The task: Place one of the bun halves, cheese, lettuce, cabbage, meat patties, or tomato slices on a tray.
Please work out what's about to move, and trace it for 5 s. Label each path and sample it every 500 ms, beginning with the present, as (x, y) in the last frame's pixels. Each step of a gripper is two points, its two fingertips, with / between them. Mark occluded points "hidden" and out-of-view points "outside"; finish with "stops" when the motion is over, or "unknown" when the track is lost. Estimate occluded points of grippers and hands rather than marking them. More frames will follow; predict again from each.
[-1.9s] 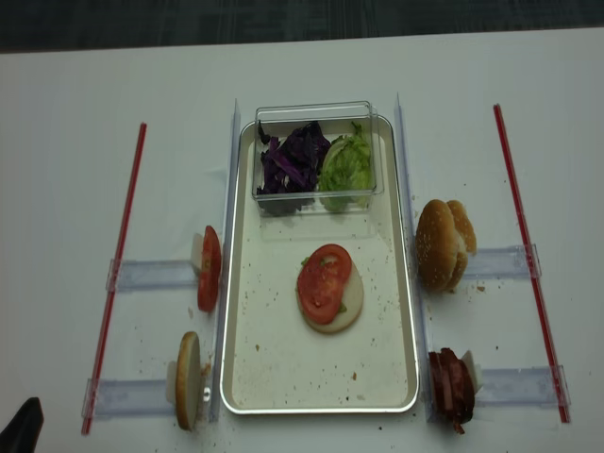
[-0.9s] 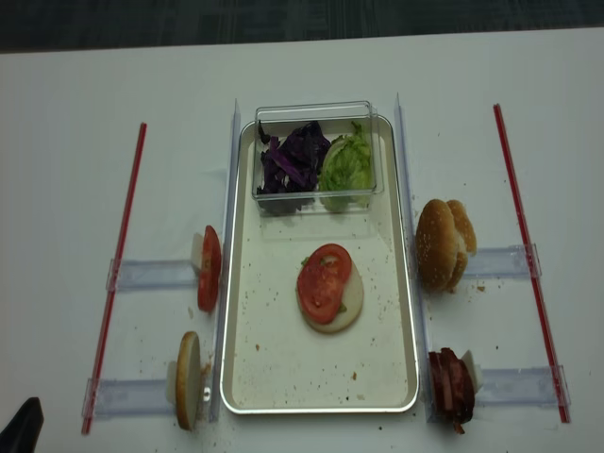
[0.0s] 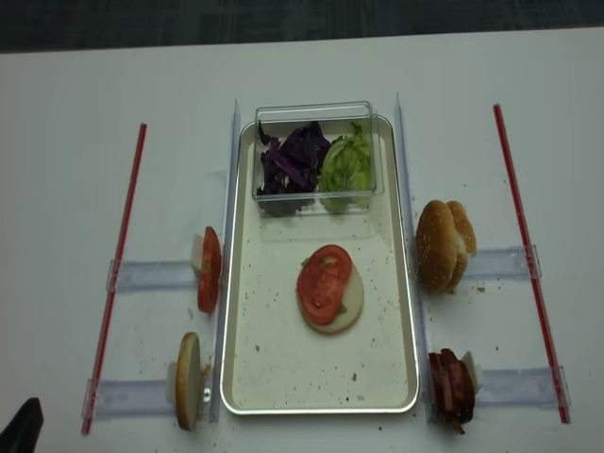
robot's right gripper: outside (599, 367)/outside (588, 353)/outside (577, 351)/outside (540, 355)/outside (434, 361)/(498, 347) (376, 372)/(437, 357) (380, 376)/(441, 367) (392, 385)/(436, 378) (418, 380)/(441, 376) (430, 378)/(443, 375)

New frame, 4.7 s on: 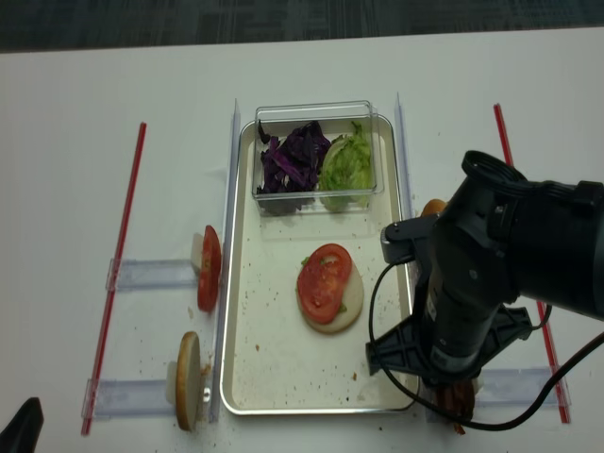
round meat slice: (438, 385) (438, 385) (437, 378) (437, 370) (436, 361) (439, 309) (443, 253) (385, 233) (310, 226) (314, 264) (319, 268)
flat golden bun half: (189, 380) (189, 380) (200, 381) (210, 382) stops
robot's right gripper: (429, 378)/(442, 376) (431, 374)/(444, 371) (431, 367)/(444, 364) (421, 344)/(434, 341) (429, 340)/(441, 337) (444, 303)/(457, 301) (450, 233)/(463, 232) (365, 227)/(377, 225) (279, 220)/(289, 221) (284, 255)/(294, 256) (285, 262)/(295, 262)

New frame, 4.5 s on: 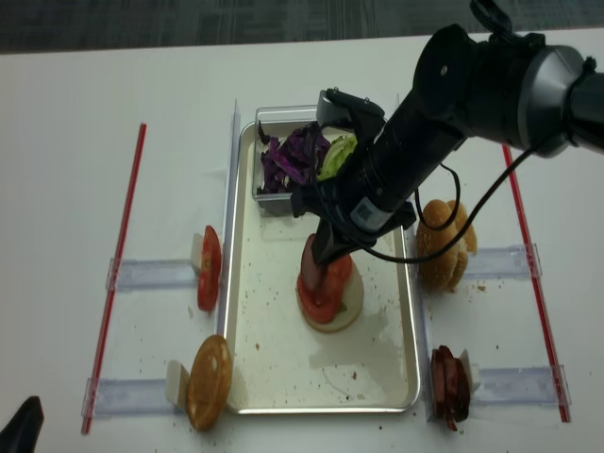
round meat slice: (314, 263) (319, 268) (324, 273) (329, 277) stops
robot's right gripper: (284, 254)/(294, 255) (285, 262)/(295, 262) (284, 269)/(326, 267) (284, 276)/(341, 272) (278, 247)/(338, 242) (281, 219)/(344, 213) (329, 218)/(394, 209) (409, 213)/(477, 196) (524, 185)/(596, 180) (554, 191)/outside (571, 298)/outside

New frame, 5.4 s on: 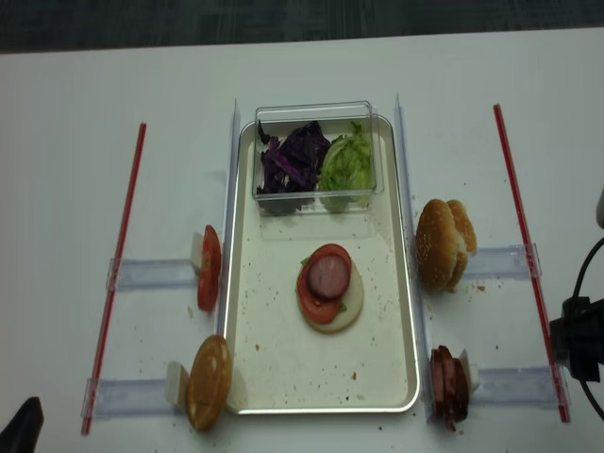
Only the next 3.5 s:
robot's right gripper: (594, 342)/outside outside outside outside outside stops

